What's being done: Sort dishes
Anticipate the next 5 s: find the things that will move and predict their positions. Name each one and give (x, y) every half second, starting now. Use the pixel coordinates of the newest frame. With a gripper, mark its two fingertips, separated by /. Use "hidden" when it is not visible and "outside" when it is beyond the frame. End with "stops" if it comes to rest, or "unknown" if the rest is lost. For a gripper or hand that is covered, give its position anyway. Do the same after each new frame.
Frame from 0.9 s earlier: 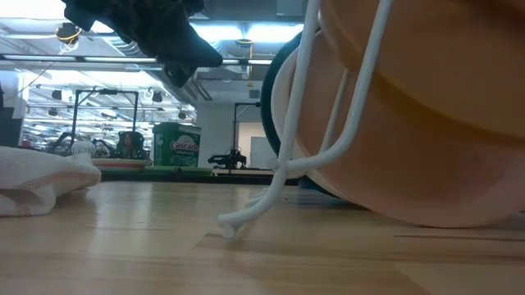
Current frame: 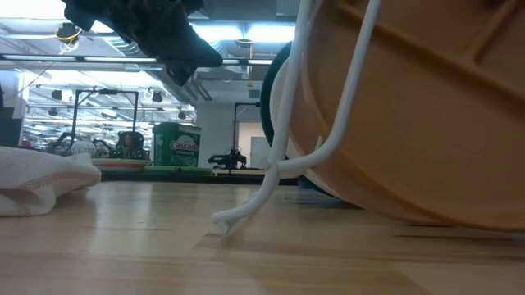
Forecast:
orange divided plate: (463, 66) (477, 76) (479, 79) (477, 81) (471, 83) (458, 86) (451, 92) stops
white wire dish rack: (368, 123) (359, 123) (354, 123) (349, 123) (344, 123) (338, 123) stops
pink plate: (420, 109) (415, 109) (412, 109) (410, 108) (407, 108) stops
robot's left gripper: (218, 65)/(218, 64) (218, 65)/(218, 64) (218, 65)/(218, 64) (219, 64)/(218, 64) (210, 7)/(210, 7) outside outside outside (153, 56)/(152, 55) (158, 56)/(158, 55) (159, 59)/(159, 59)
robot's right gripper: outside outside outside outside outside outside outside outside outside outside (405, 1)/(394, 19)

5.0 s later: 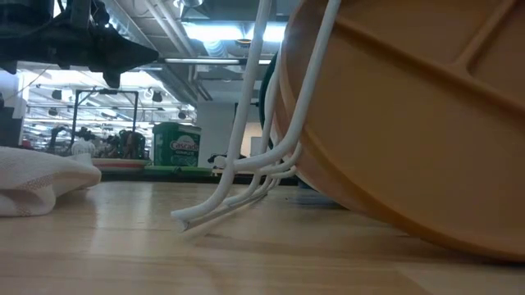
robot's left gripper: (159, 59)/(159, 59) (159, 59)/(159, 59) (158, 68)/(158, 67) (156, 77)/(156, 77) (143, 55)/(143, 55) (135, 104)/(135, 104) (131, 113)/(132, 112) stops
robot's right gripper: (405, 1)/(394, 19) (387, 49)/(381, 62) (391, 82)/(384, 94) (395, 70)/(387, 82) (410, 51)/(401, 65) (398, 86)/(398, 93) (397, 92)/(396, 102) (396, 96)/(396, 105) (396, 96)/(396, 105) (396, 96)/(396, 105) (398, 89)/(396, 100)

